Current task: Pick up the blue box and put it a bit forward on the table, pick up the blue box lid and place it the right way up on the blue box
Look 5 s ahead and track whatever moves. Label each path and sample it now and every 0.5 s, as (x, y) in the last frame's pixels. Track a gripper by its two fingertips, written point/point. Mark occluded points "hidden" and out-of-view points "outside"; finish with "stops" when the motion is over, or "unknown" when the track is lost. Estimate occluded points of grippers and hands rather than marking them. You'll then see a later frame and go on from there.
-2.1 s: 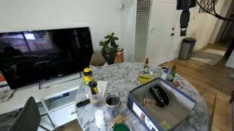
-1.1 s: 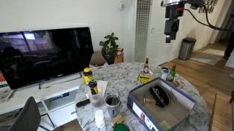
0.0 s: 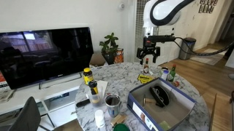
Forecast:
blue shoe box: (160, 106) (160, 106) (160, 106) (160, 106) (161, 106) (162, 106) (167, 103) (169, 101) (172, 96) (161, 88) (150, 80)
blue box lid: (158, 112) (158, 112) (158, 112) (158, 112) (159, 111) (159, 111) (164, 110) stops
black glasses case: (159, 96) (159, 96) (159, 96) (159, 96) (159, 96) (159, 95) (161, 91) (163, 90) (174, 90) (167, 84) (159, 78)
wooden block: (150, 101) (150, 101) (150, 101) (150, 101) (151, 101) (151, 100) (156, 99) (159, 97) (173, 98) (165, 93) (157, 88)
gripper: (154, 63)/(142, 65) (155, 72)/(143, 73) (152, 80)/(139, 80) (151, 84)/(139, 82) (150, 86)/(141, 83) (148, 86)/(145, 85) (148, 84)/(148, 84) (151, 81)/(150, 81) (152, 75)/(152, 75) (147, 65)/(146, 65) (137, 56)/(137, 56)

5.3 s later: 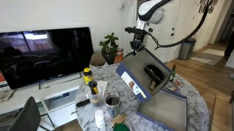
blue shoe box: (143, 74) (140, 72) (136, 71) (131, 74) (127, 76) (126, 76) stops
black glasses case: (154, 74) (150, 72) (146, 72) (141, 74) (137, 76) (136, 76) stops
wooden block: (152, 85) (148, 82) (143, 81) (138, 83) (134, 84) hidden hidden hidden hidden hidden hidden
gripper: (135, 55)/(134, 55) (134, 55)/(134, 55) (128, 52)/(128, 52) (126, 58)/(126, 58) (125, 58)/(123, 56) (129, 54)/(123, 50) (142, 59)/(132, 58) (146, 63)/(136, 62) (147, 71)/(137, 70) (152, 85)/(140, 83) (151, 91)/(140, 89)

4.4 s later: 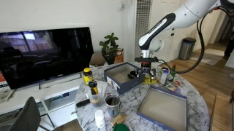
blue box lid: (163, 110) (163, 110) (163, 110) (163, 109) (162, 109) (159, 103) (157, 98) (155, 93) (141, 76) (130, 56) (126, 54)
gripper: (151, 82)/(140, 81) (151, 90)/(140, 88) (151, 94)/(142, 93) (147, 96)/(145, 95) (145, 95)/(145, 94) (148, 89)/(148, 89) (145, 75)/(145, 75) (145, 73)/(145, 72) (136, 54)/(136, 54) (131, 36)/(131, 35) (124, 31)/(124, 30)

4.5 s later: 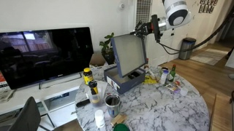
blue box lid: (129, 55) (125, 54) (122, 53) (119, 53) (118, 56) (119, 58) (119, 59) (119, 59) (119, 60) (120, 61) (121, 61)
gripper: (131, 35)/(130, 34) (124, 31)/(124, 30) (124, 30)/(124, 30) (124, 35)/(124, 35) (123, 40)/(123, 39) (124, 39)/(124, 39) (125, 43)/(125, 42) (126, 43)/(127, 43) (126, 45)/(126, 44) (127, 45)/(127, 45) (129, 49)/(129, 45)

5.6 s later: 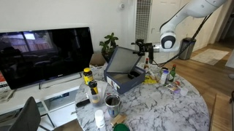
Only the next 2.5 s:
blue box lid: (124, 61) (125, 63) (125, 71) (125, 73) stops
gripper: (133, 53)/(131, 45) (137, 57)/(133, 49) (141, 62)/(135, 54) (143, 63)/(137, 55) (145, 58)/(138, 50) (152, 53)/(144, 45)

